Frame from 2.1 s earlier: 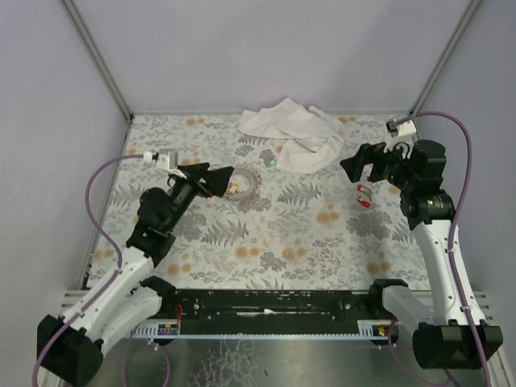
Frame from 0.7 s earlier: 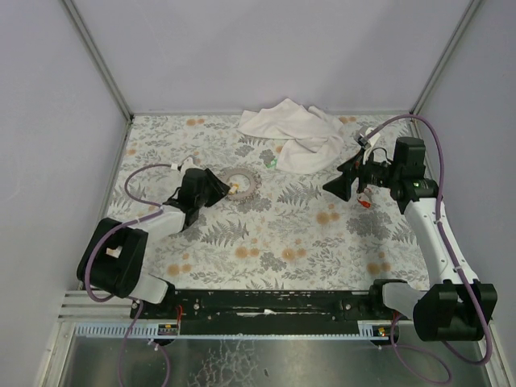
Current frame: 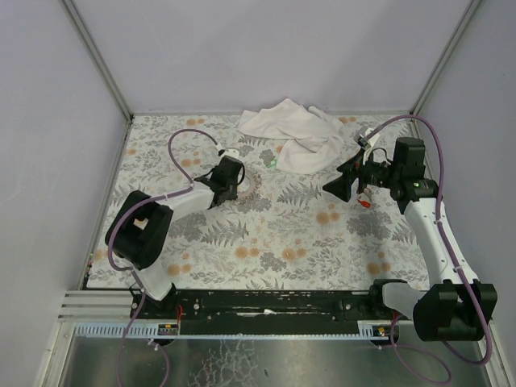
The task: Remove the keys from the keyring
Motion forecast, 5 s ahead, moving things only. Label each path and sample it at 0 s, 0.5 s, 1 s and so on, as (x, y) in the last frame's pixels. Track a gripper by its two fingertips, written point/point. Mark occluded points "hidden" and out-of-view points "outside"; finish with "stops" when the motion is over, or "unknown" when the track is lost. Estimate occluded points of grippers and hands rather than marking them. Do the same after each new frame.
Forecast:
large metal keyring with tagged keys: (241, 184) (241, 184) (241, 184) (241, 184) (250, 194) (260, 204) (270, 215) (275, 224) (278, 229) stops
robot's left gripper: (223, 189)/(229, 190) (226, 190)/(232, 191) (228, 190)/(231, 191) (229, 188)/(230, 188) (238, 195)/(239, 195) (255, 197)/(255, 198) (268, 204)/(268, 205) (278, 211)/(278, 211) (281, 213)/(281, 213) (279, 208)/(283, 214) (264, 219)/(269, 228)
robot's right gripper: (323, 187)/(336, 169) (323, 187)/(336, 170) (323, 187)/(336, 170) (323, 188)/(335, 170) (319, 194)/(329, 176) (307, 217)/(310, 192) (293, 215)/(292, 187) (283, 222)/(282, 200) (283, 216)/(283, 212) (284, 217)/(284, 217) (287, 220)/(287, 220)

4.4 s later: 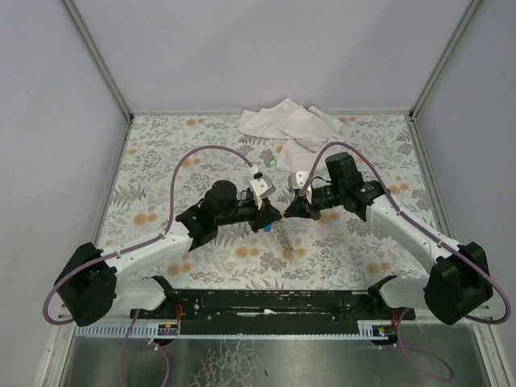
robot's left gripper: (281, 213)/(282, 215) (266, 212)/(272, 221) (267, 221)/(271, 229) (273, 229)/(277, 235) (274, 223)/(279, 231) (273, 222)/(279, 230) (274, 221)/(280, 229) (274, 221)/(280, 229) (272, 219)/(279, 230) (265, 219)/(268, 221) (269, 221)/(272, 224)

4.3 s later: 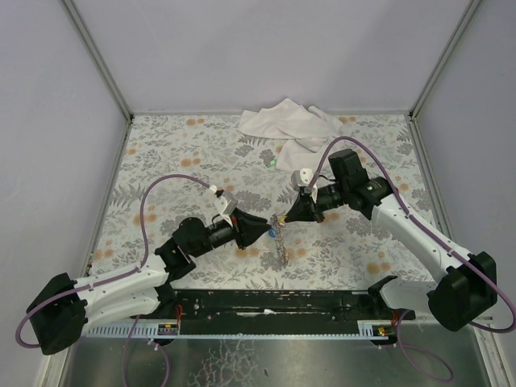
robot's left gripper: (268, 221)/(271, 224) (267, 219)/(270, 221) (271, 224)/(274, 228) (273, 227)/(276, 231) (273, 230)/(278, 237) (271, 227)/(276, 235) (266, 225)/(271, 234) (270, 225)/(274, 234) (273, 223)/(277, 229) (275, 222)/(278, 229) (278, 221)/(280, 225)

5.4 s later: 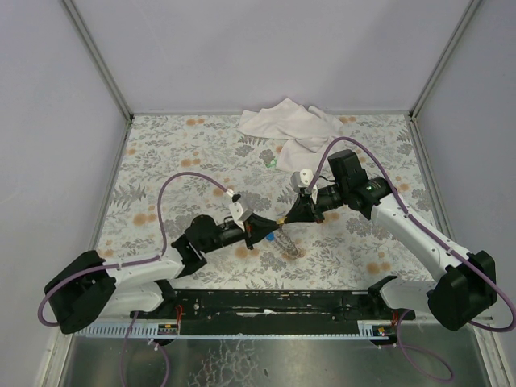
large metal keyring with tagged keys: (285, 240) (285, 239) (285, 238) (285, 237) (286, 236) (286, 234) (286, 233) (286, 232) stops
robot's left gripper: (279, 223)/(279, 223) (275, 223)/(275, 223) (276, 227)/(276, 227) (275, 225)/(275, 226) (272, 221)/(272, 221) (272, 219)/(272, 220) (272, 219)/(272, 220) (272, 220)/(272, 220) (268, 219)/(270, 224) (270, 221)/(273, 227) (272, 219)/(276, 225)
robot's right gripper: (284, 220)/(284, 220) (287, 216)/(287, 216) (287, 232)/(283, 218) (281, 240)/(276, 224) (275, 238)/(271, 225) (273, 233)/(272, 226) (274, 233)/(273, 229) (272, 229)/(272, 229) (278, 223)/(278, 223) (282, 220)/(282, 220) (282, 218)/(282, 218)

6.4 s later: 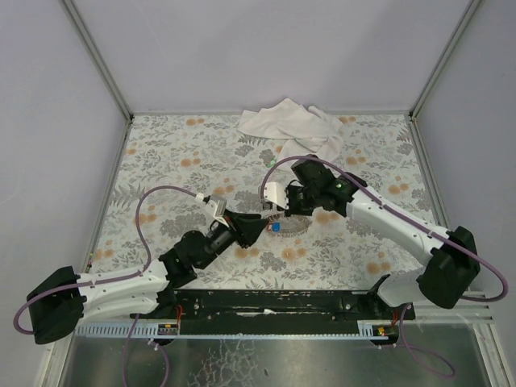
large metal keyring with tagged keys: (288, 225) (286, 222) (284, 218) stops
robot's left gripper: (262, 216)/(268, 220) (258, 225)/(265, 231) (265, 220)/(272, 228) (271, 209)/(278, 217) (272, 201)/(280, 208) (271, 197)/(278, 202) (273, 198)/(274, 198) (274, 199)/(274, 200) (276, 201)/(277, 202) (277, 202)/(277, 202) (269, 199)/(274, 203)
robot's right gripper: (288, 208)/(288, 208) (293, 205)/(293, 205) (287, 196)/(287, 196) (286, 198)/(286, 198) stops

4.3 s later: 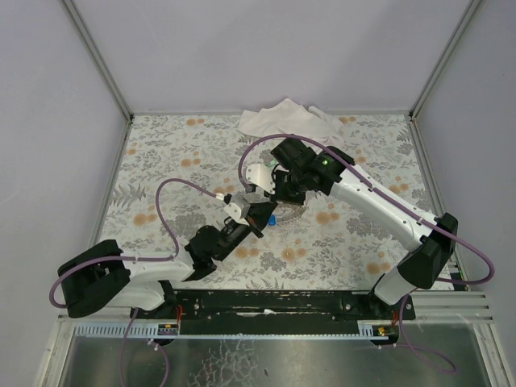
large metal keyring with tagged keys: (284, 212) (283, 214) (283, 216) (282, 219) (282, 221) (281, 223) (281, 225) (280, 227) (280, 229) (279, 232) (279, 234)
robot's left gripper: (277, 201)/(277, 202) (274, 201)/(277, 203) (263, 203)/(268, 208) (270, 202)/(276, 208) (274, 200)/(279, 205) (277, 200)/(278, 200) (275, 200)/(276, 200) (272, 199)/(273, 200) (278, 210)/(279, 211) (281, 216)/(281, 216) (282, 217)/(282, 217)
robot's right gripper: (284, 200)/(284, 200) (283, 201)/(283, 201) (285, 199)/(285, 199) (285, 200)/(285, 200) (284, 201)/(284, 201) (284, 200)/(284, 200) (286, 199)/(286, 197) (296, 210)/(297, 189) (288, 218)/(286, 200) (285, 220)/(284, 209) (284, 221)/(283, 214)

